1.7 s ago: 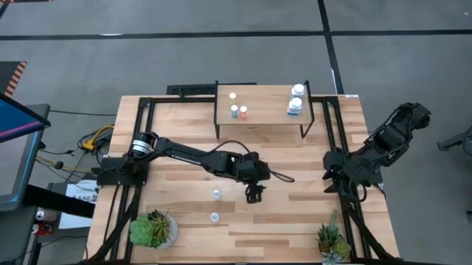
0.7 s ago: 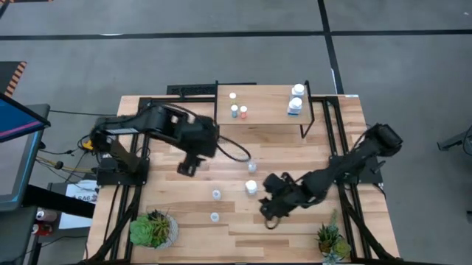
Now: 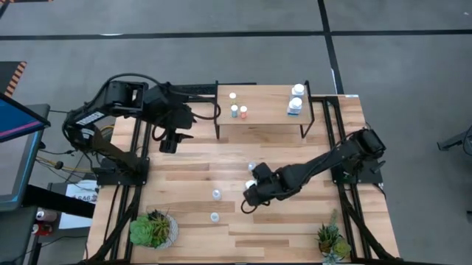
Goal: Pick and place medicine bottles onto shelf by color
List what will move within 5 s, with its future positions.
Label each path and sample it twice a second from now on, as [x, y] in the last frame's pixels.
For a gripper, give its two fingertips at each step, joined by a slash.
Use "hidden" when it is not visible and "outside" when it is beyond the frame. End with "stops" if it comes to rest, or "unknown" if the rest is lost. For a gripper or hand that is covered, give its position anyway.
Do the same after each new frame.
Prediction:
robot's right gripper: [253, 189]/[262, 183] [251, 190]/[259, 184] [252, 195]/[260, 189] [251, 198]/[261, 189] [248, 196]/[259, 188] [242, 193]/[254, 186] [241, 192]/[250, 184] [240, 193]/[248, 184] [243, 191]/[247, 186] [261, 161]/[265, 154] [280, 103]/[284, 97]

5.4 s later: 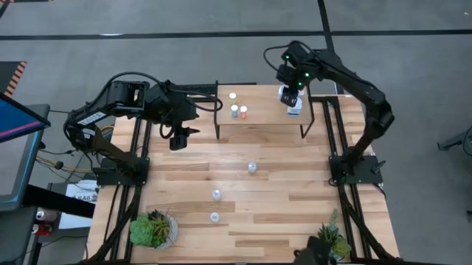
robot's left gripper: [198, 117]/[199, 130] [198, 117]/[199, 130] [198, 117]/[199, 130] [198, 117]/[199, 130] [228, 107]/[231, 119] [228, 110]/[231, 121] [213, 132]/[215, 143] stops
robot's right gripper: [282, 96]/[284, 90] [281, 100]/[283, 92] [281, 98]/[285, 89] [280, 94]/[284, 84] [295, 107]/[298, 97] [304, 123]/[306, 111] [275, 124]/[280, 116] [262, 100]/[266, 96] [267, 100]/[270, 96] [278, 99]/[280, 95] [283, 100]/[284, 98]

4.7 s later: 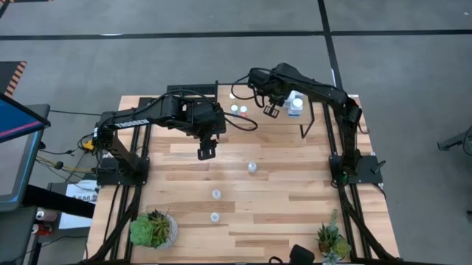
robot's left gripper: [216, 131]/[217, 142] [216, 131]/[217, 142] [216, 131]/[217, 142] [216, 131]/[217, 142] [216, 131]/[217, 142] [216, 130]/[218, 142] [216, 130]/[218, 142] [216, 131]/[217, 142] [211, 143]/[212, 155] [201, 168]/[198, 181] [191, 155]/[189, 168]
robot's right gripper: [281, 100]/[283, 97] [283, 100]/[284, 98] [284, 99]/[285, 97] [292, 92]/[293, 90] [280, 99]/[280, 99] [287, 101]/[287, 101] [290, 101]/[290, 101] [284, 121]/[284, 120] [290, 161]/[290, 157] [266, 186]/[267, 174] [256, 179]/[260, 168]

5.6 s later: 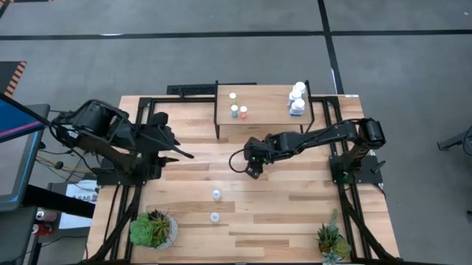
robot's right gripper: [250, 164]/[257, 153] [252, 166]/[260, 157] [249, 173]/[256, 163] [249, 173]/[257, 164] [254, 171]/[256, 167] [252, 147]/[254, 142] [264, 103]/[267, 99] [265, 98]/[268, 95] [265, 99]/[268, 95] [264, 101]/[270, 94] [262, 91]/[269, 83]

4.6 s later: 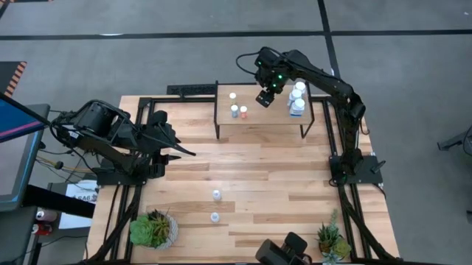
small white bottle: [217, 194] [217, 194] [217, 194] [217, 194] [217, 194] [218, 194] [219, 194] [229, 191] stops
robot's left gripper: [180, 143]/[180, 157] [180, 143]/[181, 157] [191, 164]/[190, 178] [197, 189]/[194, 201] [199, 185]/[200, 195] [208, 192]/[209, 197] [212, 196]/[212, 198] [222, 190]/[222, 192] [217, 186]/[217, 188] [201, 212]/[201, 215] [212, 224]/[212, 224]
robot's right gripper: [264, 101]/[270, 94] [264, 88]/[271, 81] [284, 114]/[288, 104] [312, 134]/[314, 121] [313, 145]/[313, 130] [313, 146]/[312, 131] [313, 147]/[312, 131] [313, 146]/[312, 131] [313, 146]/[312, 132] [314, 148]/[312, 133] [315, 151]/[313, 135]

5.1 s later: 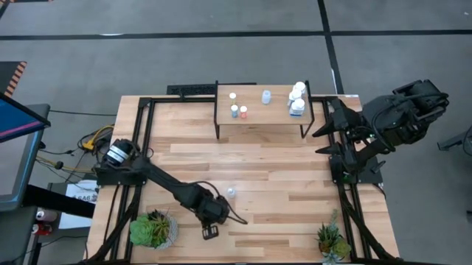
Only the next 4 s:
small white bottle: [232, 192] hidden hidden hidden hidden hidden hidden [243, 188] [244, 188]
robot's left gripper: [213, 222]/[213, 222] [222, 218]/[222, 218] [233, 209]/[233, 210] [242, 201]/[242, 201] [222, 202]/[222, 202] [223, 202]/[223, 202] [234, 193]/[234, 193] [234, 184]/[234, 184] [211, 173]/[211, 173]

